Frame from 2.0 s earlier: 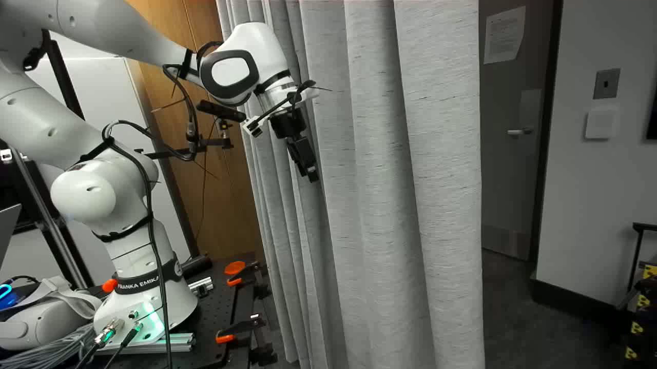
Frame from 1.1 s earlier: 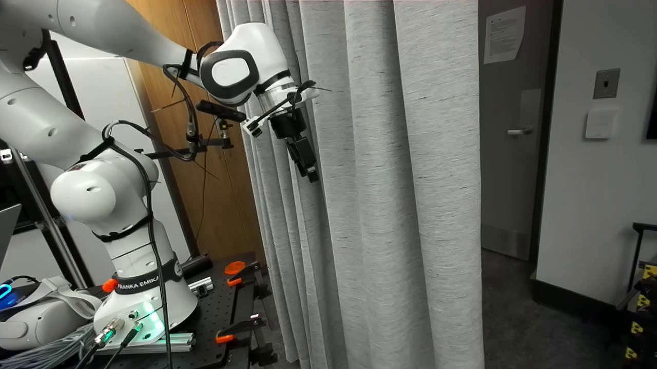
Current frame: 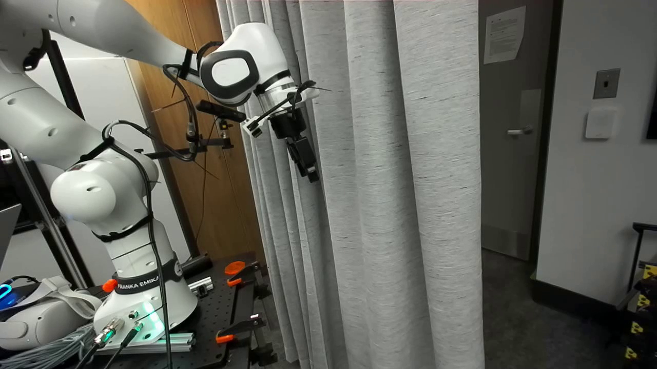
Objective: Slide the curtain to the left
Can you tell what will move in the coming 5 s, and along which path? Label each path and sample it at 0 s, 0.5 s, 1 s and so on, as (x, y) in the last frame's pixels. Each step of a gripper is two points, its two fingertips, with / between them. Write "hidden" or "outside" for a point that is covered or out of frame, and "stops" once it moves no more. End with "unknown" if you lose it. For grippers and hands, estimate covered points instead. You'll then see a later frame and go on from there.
gripper: (315, 180)/(306, 176) (315, 181)/(306, 176) (315, 181)/(307, 176) (315, 181)/(307, 176) (315, 181)/(307, 176) (330, 159)/(320, 156) (337, 149)/(325, 147) (339, 154)/(326, 152) (378, 158)/(360, 154) (421, 114)/(396, 118) (440, 36)/(410, 53)

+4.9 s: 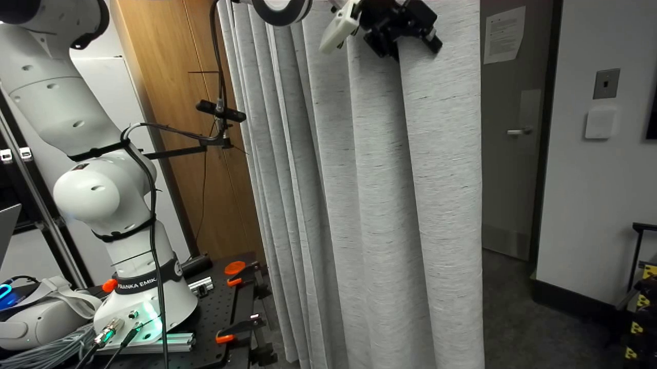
light grey curtain: (365, 179) (368, 179) (365, 179) (362, 179) (356, 180) (331, 181) (307, 182) (292, 182) stops
gripper: (438, 48)/(409, 62) outside/(415, 3) outside outside outside (339, 10)/(339, 10) (302, 25)/(302, 26) (281, 35)/(281, 35) (276, 36)/(276, 36) stops

